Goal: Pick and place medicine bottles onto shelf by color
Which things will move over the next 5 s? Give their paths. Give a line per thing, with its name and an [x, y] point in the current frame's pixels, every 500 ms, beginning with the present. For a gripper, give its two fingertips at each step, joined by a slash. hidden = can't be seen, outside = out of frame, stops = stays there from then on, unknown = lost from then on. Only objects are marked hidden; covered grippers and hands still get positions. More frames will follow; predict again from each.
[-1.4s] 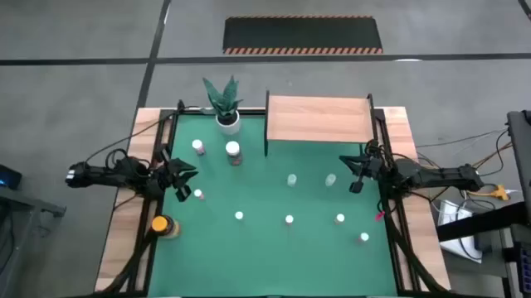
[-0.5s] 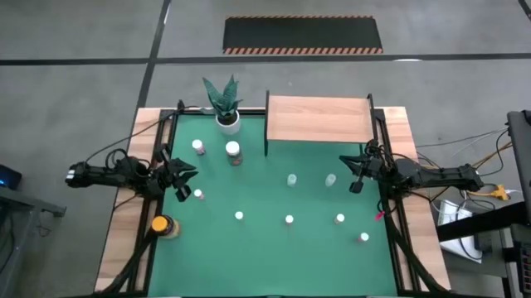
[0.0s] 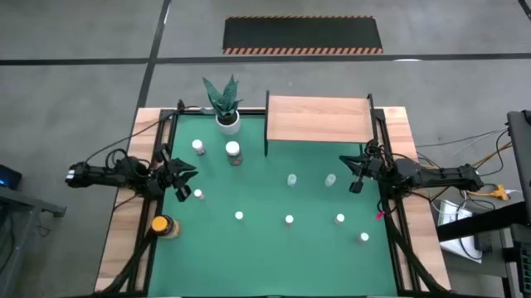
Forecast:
robot's left gripper: [202, 172]/[203, 175] [202, 172]/[203, 175] [202, 172]/[203, 175] [202, 172]/[203, 175] [199, 172]/[200, 175] [192, 172]/[191, 176] [194, 162]/[193, 165] [222, 154]/[222, 157] [274, 170]/[274, 172] [251, 207]/[251, 209] [240, 208]/[243, 219]
robot's right gripper: [336, 159]/[337, 159] [336, 159]/[337, 159] [336, 159]/[337, 159] [336, 159]/[337, 159] [336, 160]/[336, 160] [336, 160]/[336, 160] [339, 159]/[339, 158] [343, 164]/[343, 164] [340, 172]/[340, 172] [340, 180]/[340, 179] [339, 181]/[339, 181]

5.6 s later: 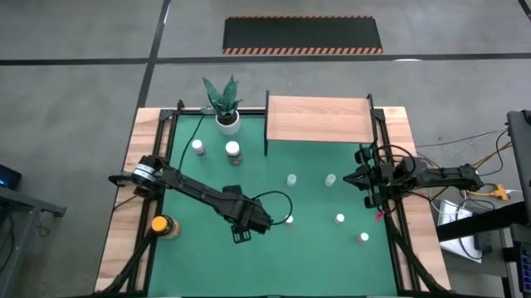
small yellow bottle with white cap: hidden hidden hidden hidden [287, 100] hidden hidden hidden hidden hidden [249, 136]
robot's left gripper: [238, 208]/[240, 221] [239, 213]/[240, 219] [268, 214]/[270, 219] [294, 144]/[297, 148] [282, 97]/[284, 101] [280, 110]/[283, 115] [281, 111]/[284, 116] [281, 110]/[286, 118] [278, 118]/[279, 128] [281, 118]/[282, 129] [280, 111]/[282, 123]

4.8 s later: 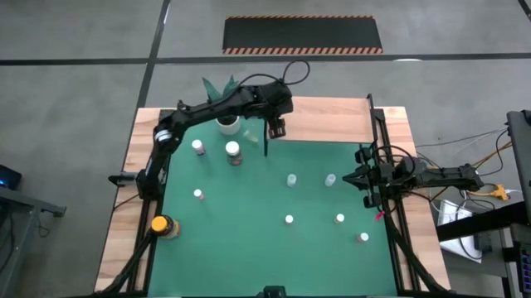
robot's left gripper: [280, 108]/[282, 119] [276, 133]/[278, 145] [277, 182]/[277, 196] [256, 157]/[258, 171] [237, 152]/[242, 166] [235, 151]/[240, 165] [236, 152]/[240, 166] [251, 180]/[251, 195] [257, 182]/[257, 196] stops
robot's right gripper: [338, 180]/[338, 180] [337, 180]/[337, 180] [336, 173]/[336, 173] [313, 172]/[313, 171] [297, 174]/[298, 170] [290, 185]/[291, 171] [290, 186]/[291, 175] [294, 186]/[294, 181] stops

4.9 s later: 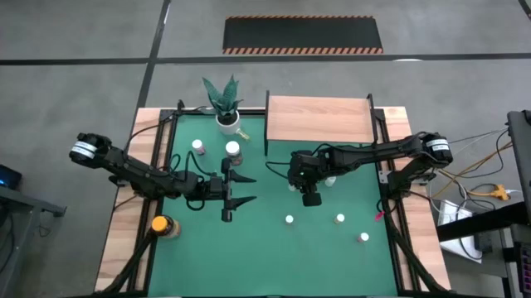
white medicine bottle: [292, 185] [290, 181] [287, 178] [289, 136] [295, 120] [292, 122] stops
robot's left gripper: [256, 182]/[257, 196] [256, 182]/[257, 196] [256, 182]/[257, 196] [248, 178]/[248, 193] [240, 174]/[240, 188] [240, 174]/[240, 189] [240, 175]/[241, 189] [240, 173]/[241, 187] [253, 179]/[254, 193] stops
robot's right gripper: [295, 187]/[294, 181] [294, 184]/[293, 177] [291, 178]/[290, 171] [293, 126]/[296, 120] [295, 123]/[297, 118] [293, 126]/[296, 120] [290, 127]/[295, 118] [293, 123]/[297, 112] [300, 139]/[303, 129] [307, 142]/[309, 134] [306, 148]/[309, 142]

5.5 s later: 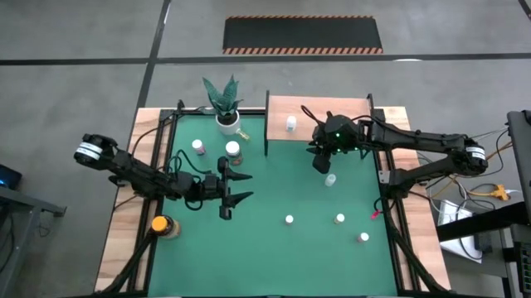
white medicine bottle: [291, 124] [291, 124] [291, 124] [291, 124] [291, 124] [291, 124] [291, 124] [287, 120] [283, 115] [279, 112] [277, 110]
robot's right gripper: [307, 149]/[308, 145] [306, 147]/[307, 145] [306, 147]/[306, 145] [306, 148]/[307, 146] [305, 149]/[305, 146] [300, 146]/[301, 144] [297, 141]/[297, 139] [291, 128]/[292, 126] [286, 123]/[287, 121] [283, 113]/[283, 113] [277, 115]/[277, 115]

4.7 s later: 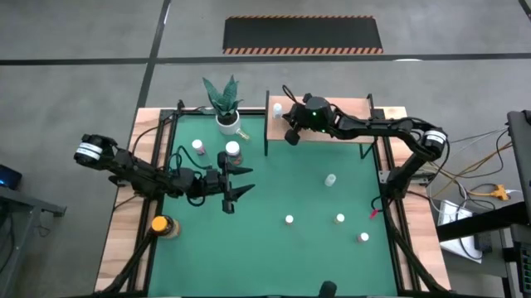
large brown bottle with white cap: [234, 153] [234, 153] [234, 153] [234, 153] [234, 153] [234, 153] [235, 154] [241, 154] [256, 154] [270, 155] [281, 139]
robot's left gripper: [253, 171]/[255, 184] [253, 168]/[255, 182] [254, 170]/[255, 182] [256, 176]/[258, 185] [233, 151]/[239, 161] [229, 139]/[238, 154] [231, 141]/[239, 155] [234, 148]/[240, 158] [238, 160]/[244, 170] [263, 154]/[269, 166] [279, 121]/[286, 132]
robot's right gripper: [282, 115]/[282, 115] [273, 110]/[273, 110] [280, 124]/[280, 124] [301, 174]/[301, 174] [302, 182]/[302, 182] [300, 192]/[300, 192] [300, 192]/[300, 192] [300, 192]/[300, 192] [300, 192]/[300, 192] [301, 194]/[301, 194] [307, 192]/[307, 192]

